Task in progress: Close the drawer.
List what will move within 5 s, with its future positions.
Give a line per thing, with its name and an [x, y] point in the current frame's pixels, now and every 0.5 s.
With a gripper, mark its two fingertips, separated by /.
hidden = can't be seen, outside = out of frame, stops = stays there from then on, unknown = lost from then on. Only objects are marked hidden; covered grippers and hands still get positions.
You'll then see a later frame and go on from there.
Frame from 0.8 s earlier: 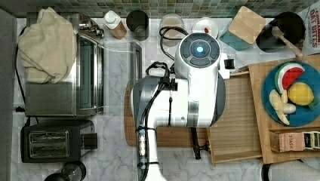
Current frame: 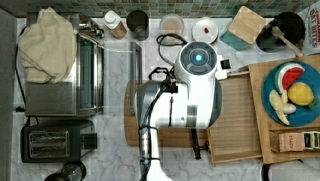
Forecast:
wooden drawer with black handle: [233, 118] [233, 118] [233, 118] [233, 118] [233, 118] [233, 117] [235, 117] [247, 116] [268, 113] [280, 112] [281, 111]
gripper: [189, 86]/[185, 84] [183, 97]/[179, 96] [179, 103]/[175, 102] [181, 111]/[177, 110] [184, 111]/[180, 111] [185, 119]/[181, 119] [188, 117]/[185, 117] [200, 116]/[196, 116] [224, 113]/[220, 113] [239, 110]/[235, 110] [238, 110]/[235, 111]

